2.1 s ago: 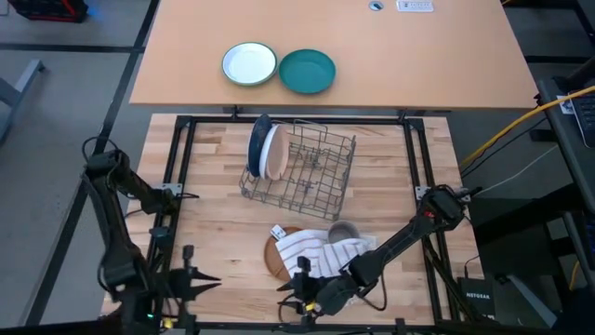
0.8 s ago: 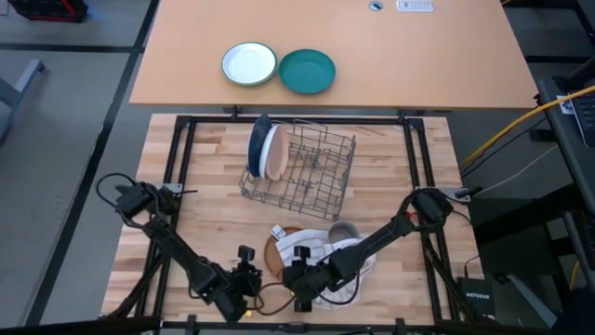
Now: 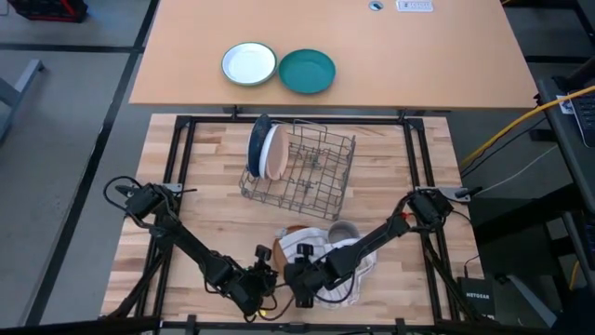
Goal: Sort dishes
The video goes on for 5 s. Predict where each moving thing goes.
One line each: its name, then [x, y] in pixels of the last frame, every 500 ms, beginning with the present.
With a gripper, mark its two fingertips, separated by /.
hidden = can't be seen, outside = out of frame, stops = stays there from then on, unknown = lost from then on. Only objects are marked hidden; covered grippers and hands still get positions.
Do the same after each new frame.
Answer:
brown wooden plate: [298, 252] [299, 246] [284, 247] [263, 242] [261, 237] [259, 243] [261, 247] [258, 247] [250, 243] [252, 221] [283, 173]
white striped towel: [327, 263] [329, 263] [326, 263] [320, 266] [317, 266] [316, 267] [313, 268] [312, 268] [311, 268] [307, 270] [305, 270]
grey cup: [343, 236] [345, 236] [345, 236] [337, 238] [327, 240] stops
robot's left gripper: [278, 272]/[278, 274] [274, 278]/[274, 280] [262, 296]/[261, 298] [248, 313]/[247, 315] [243, 299]/[243, 301] [254, 257]/[254, 259] [260, 266]/[260, 268] [260, 270]/[261, 272] [246, 285]/[246, 287] [231, 295]/[231, 297] [227, 287]/[227, 290]
robot's right gripper: [289, 280]/[290, 270] [290, 271]/[290, 268] [279, 273]/[279, 272] [262, 273]/[262, 272] [259, 268]/[259, 267] [260, 275]/[260, 274] [261, 277]/[261, 275] [260, 275]/[260, 274] [250, 272]/[250, 272] [246, 261]/[246, 260] [279, 202]/[279, 201]

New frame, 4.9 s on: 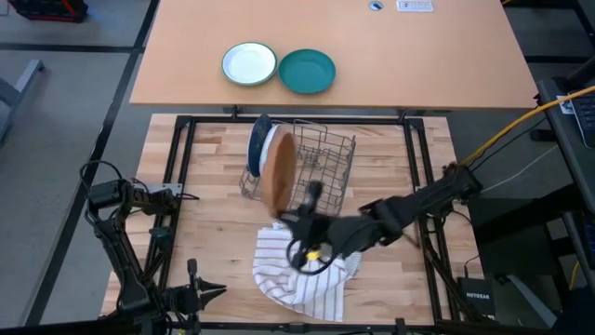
brown wooden plate: [278, 173] [301, 172] [297, 164] stops
robot's left gripper: [227, 287]/[227, 290] [227, 288]/[227, 290] [227, 288]/[227, 290] [227, 288]/[227, 290] [227, 288]/[227, 290] [227, 288]/[227, 290] [227, 288]/[227, 290] [227, 288]/[227, 290] [227, 288]/[227, 290] [227, 287]/[227, 289] [222, 274]/[222, 276]
robot's right gripper: [269, 215]/[269, 214] [290, 202]/[290, 201] [279, 193]/[279, 192] [283, 177]/[283, 177] [286, 178]/[287, 178] [285, 178]/[285, 178] [288, 181]/[289, 180] [289, 183]/[290, 181] [287, 187]/[291, 180] [290, 186]/[294, 178] [301, 185]/[304, 174]

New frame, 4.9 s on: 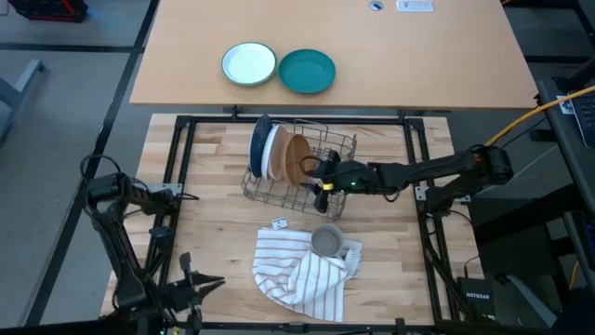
robot's left gripper: [226, 281]/[226, 283] [203, 218]/[204, 220] [208, 179]/[209, 181] [214, 176]/[215, 177] [230, 187]/[231, 188] [243, 178]/[244, 180] [231, 175]/[232, 177] [221, 167]/[221, 168] [225, 171]/[226, 173] stops
robot's right gripper: [300, 184]/[304, 175] [347, 178]/[349, 163] [374, 170]/[378, 159] [367, 194]/[370, 184] [365, 207]/[365, 196] [370, 207]/[371, 195] [378, 194]/[380, 183] [383, 189]/[385, 178] [377, 197]/[378, 186] [372, 203]/[373, 192] [372, 203]/[373, 192]

